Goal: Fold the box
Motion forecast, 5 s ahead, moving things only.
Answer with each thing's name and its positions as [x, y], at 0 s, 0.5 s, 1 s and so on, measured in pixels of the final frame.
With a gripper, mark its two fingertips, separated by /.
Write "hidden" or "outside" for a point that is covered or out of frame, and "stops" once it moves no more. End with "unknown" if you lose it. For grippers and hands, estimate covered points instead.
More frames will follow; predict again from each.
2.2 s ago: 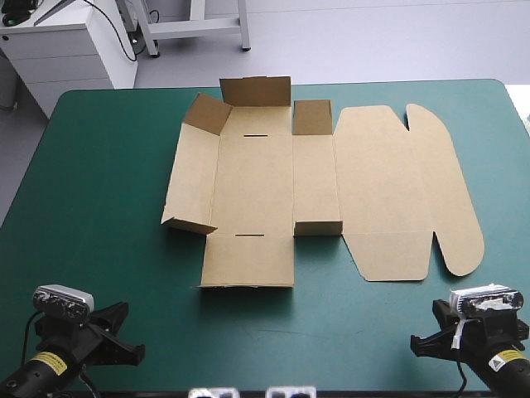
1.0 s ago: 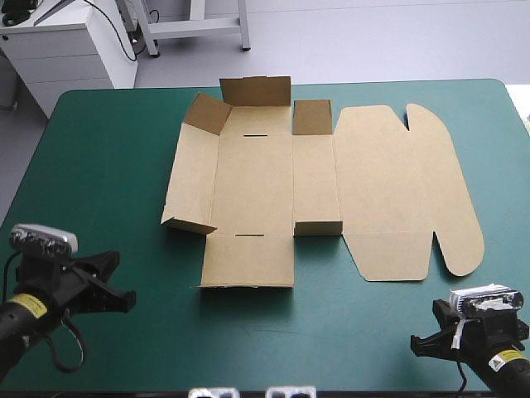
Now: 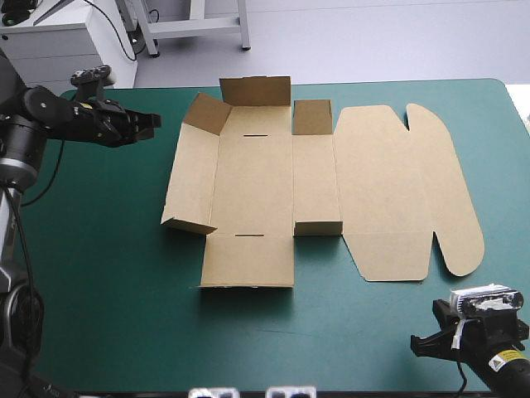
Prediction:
brown cardboard box: [320, 182] [320, 182] [320, 182] [325, 182] [330, 182] [328, 186] [314, 197] [312, 215] [318, 238] [323, 258] [326, 263]
left gripper: [152, 130]/[152, 136] [138, 148]/[137, 156] [167, 159]/[150, 172] [187, 172]/[171, 181] [204, 184]/[194, 187] [209, 182]/[203, 182] [196, 157]/[192, 160] [211, 142]/[208, 146] [246, 134]/[244, 139] [275, 129]/[275, 135] [284, 139]/[284, 146]
right gripper: [434, 305]/[440, 300] [434, 305]/[440, 300] [434, 305]/[440, 300] [434, 305]/[440, 300] [434, 305]/[440, 300] [434, 305]/[440, 300] [434, 305]/[440, 300] [434, 305]/[440, 300] [434, 305]/[440, 300] [435, 294]/[440, 289] [435, 233]/[439, 228]

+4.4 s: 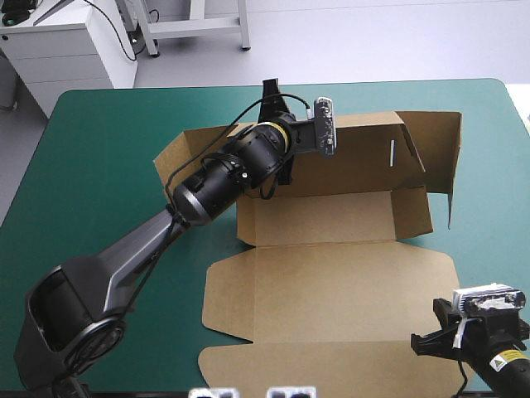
brown cardboard box: [323, 257] [325, 262] [328, 268] [330, 272] [329, 272] [327, 273] [322, 274] [318, 274] [315, 275] stops
left gripper: [274, 127]/[274, 133] [282, 138]/[282, 144] [290, 148]/[290, 154] [297, 158]/[297, 163] stops
right gripper: [435, 304]/[441, 299] [435, 243]/[439, 238] [435, 182]/[438, 177] [433, 131]/[434, 126] [421, 137]/[421, 132] [429, 153]/[429, 148] [441, 168]/[441, 163] [425, 187]/[425, 181] [403, 204]/[403, 198] [389, 212]/[389, 205] [380, 228]/[380, 222]

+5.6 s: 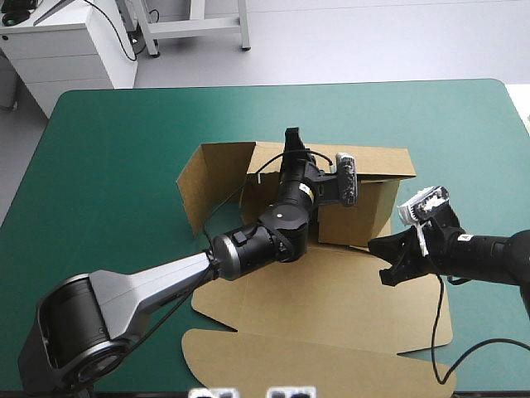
brown cardboard box: [313, 275] [313, 275] [315, 275] [319, 274] stops
right gripper: [369, 249]/[369, 242] [362, 235]/[362, 228] [360, 218]/[360, 212] [388, 208]/[389, 201] [458, 187]/[459, 181] [475, 150]/[476, 145] [439, 146]/[439, 140] [427, 185]/[427, 179] [413, 208]/[413, 203] [407, 216]/[407, 210] [396, 220]/[396, 214]

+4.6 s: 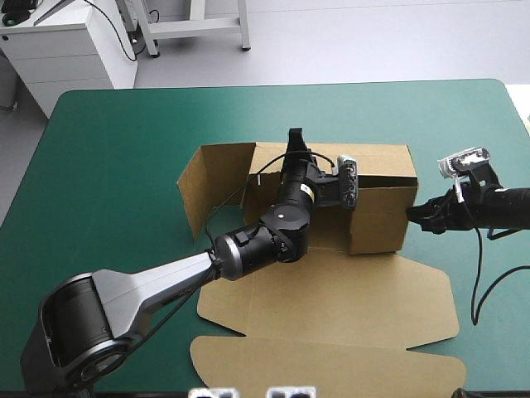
brown cardboard box: [320, 274] [322, 274] [325, 272] [332, 266] [336, 259] [335, 256] [332, 258] [344, 260] [344, 260] [328, 264] [312, 268]
left gripper: [296, 158]/[296, 163] [296, 158]/[296, 163] [297, 158]/[297, 163] [299, 157]/[299, 162] [304, 154]/[304, 160] [306, 153]/[306, 159] [321, 150]/[321, 173] [367, 185]/[362, 210] [363, 161]/[358, 180] [248, 136]/[245, 154] [131, 112]/[129, 128]
right gripper: [407, 216]/[407, 211] [394, 220]/[394, 214] [386, 217]/[386, 211] [386, 196]/[386, 191] [387, 176]/[387, 170] [384, 168]/[386, 162] [389, 172]/[393, 167] [390, 173]/[394, 168] [390, 173]/[394, 168] [379, 179]/[383, 175] [368, 184]/[372, 181]

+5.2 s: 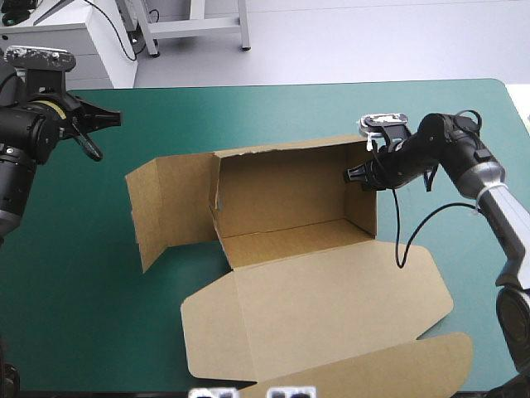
brown cardboard box: [305, 270] [293, 256] [288, 249] [287, 250] [287, 250] [288, 251] [300, 233] [314, 211] [315, 187] [309, 191] [296, 198]
left gripper: [79, 101]/[78, 116] [94, 115]/[94, 120] [94, 115]/[94, 120] [94, 116]/[94, 121] [94, 116]/[94, 121] [98, 117]/[98, 122] [118, 114]/[118, 119] [142, 110]/[142, 115] [179, 109]/[179, 114] [186, 109]/[186, 115] [179, 114]/[179, 121]
right gripper: [363, 187]/[368, 184] [345, 166]/[352, 164] [345, 160]/[361, 157] [351, 138]/[380, 137] [347, 165]/[374, 163] [339, 177]/[354, 175] [360, 156]/[371, 154] [389, 128]/[396, 126] [402, 106]/[408, 104] [380, 106]/[386, 104] [356, 108]/[361, 107]

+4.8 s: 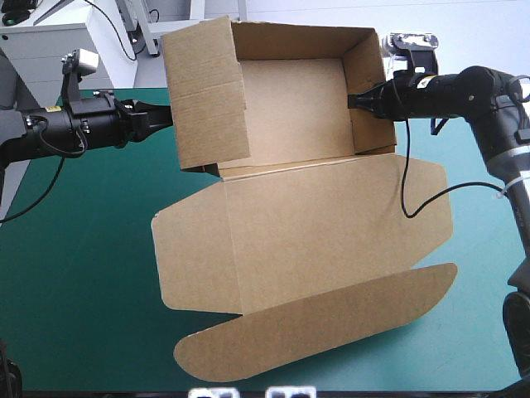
brown cardboard box: [301, 197] [288, 199] [275, 205] [262, 213] [260, 221] [264, 224] [274, 250] [278, 275] [275, 285] [289, 288] [296, 289]
left gripper: [180, 111]/[180, 118] [179, 118]/[179, 124] [182, 126]/[182, 133] [183, 134]/[183, 142] [186, 146]/[185, 152] [183, 148]/[172, 153] [196, 167]/[183, 169] [207, 191]/[197, 192] [215, 207]/[205, 206] [230, 211]/[201, 209] [241, 202]/[201, 200]
right gripper: [362, 107]/[368, 105] [348, 110]/[353, 108] [330, 116]/[335, 114] [314, 124]/[320, 122] [309, 133]/[315, 131] [315, 138]/[321, 136] [327, 162]/[332, 161] [335, 191]/[341, 190] [336, 212]/[347, 210] [339, 215]/[362, 210] [339, 204]/[369, 198]

